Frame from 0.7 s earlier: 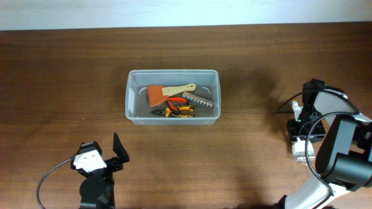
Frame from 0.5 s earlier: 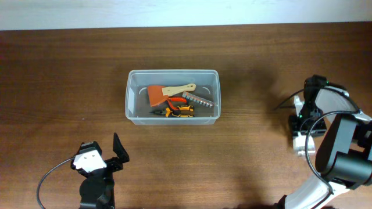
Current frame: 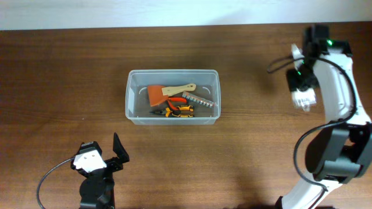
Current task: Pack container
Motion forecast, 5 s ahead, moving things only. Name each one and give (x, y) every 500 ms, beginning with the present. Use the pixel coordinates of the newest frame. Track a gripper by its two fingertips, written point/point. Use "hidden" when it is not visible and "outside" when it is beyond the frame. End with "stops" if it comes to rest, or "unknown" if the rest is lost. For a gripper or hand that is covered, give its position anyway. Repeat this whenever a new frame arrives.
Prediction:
clear pack of colorful screwdrivers: (302, 93) (237, 86) (183, 82) (173, 95) (169, 104) stops
robot's right gripper: (291, 87)/(307, 84) (221, 67)/(234, 57) (174, 79)/(184, 65) (167, 97)/(174, 84) (163, 108)/(169, 95) (158, 111)/(171, 89) (233, 38)/(264, 28) (275, 31)/(309, 28) (275, 31)/(309, 28) (275, 30)/(310, 28) (329, 34)/outside

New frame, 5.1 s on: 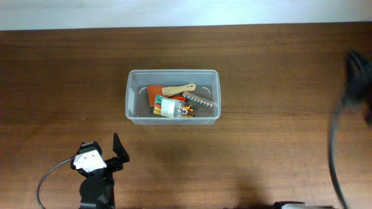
robot's right gripper: (347, 50)/outside outside (337, 142)/outside (289, 120)/(328, 119) (276, 123)/(310, 122) (272, 123)/(305, 122) (268, 125)/(299, 124) (259, 129)/(290, 125) (257, 129)/(287, 124) stops

